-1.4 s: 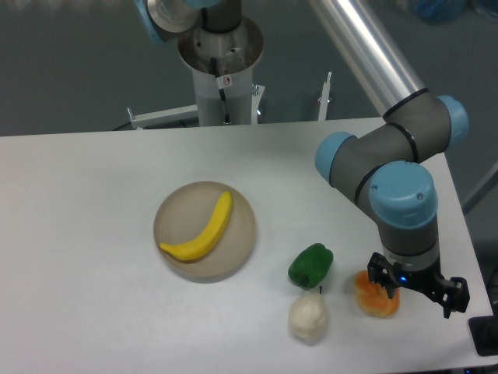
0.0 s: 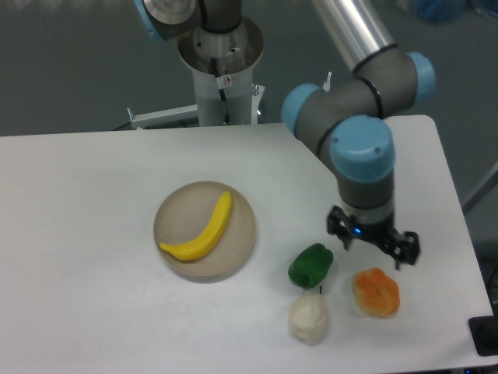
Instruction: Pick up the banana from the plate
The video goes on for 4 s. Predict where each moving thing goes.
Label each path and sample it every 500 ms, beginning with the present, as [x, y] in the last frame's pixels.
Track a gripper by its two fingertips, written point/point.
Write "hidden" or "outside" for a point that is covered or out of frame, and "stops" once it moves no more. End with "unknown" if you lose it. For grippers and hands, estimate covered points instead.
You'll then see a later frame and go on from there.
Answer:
yellow banana: [205, 235] [205, 235] [205, 235] [205, 235] [205, 235] [202, 233] [213, 234] [266, 234] [318, 236]
gripper: [397, 264]/[350, 246] [319, 232]/[277, 214] [255, 230]/[217, 213] [230, 230]/[195, 213] [229, 233]/[194, 216] [218, 231]/[205, 224] [220, 232]/[211, 227] [281, 233]/[271, 228] [346, 233]/[335, 229]

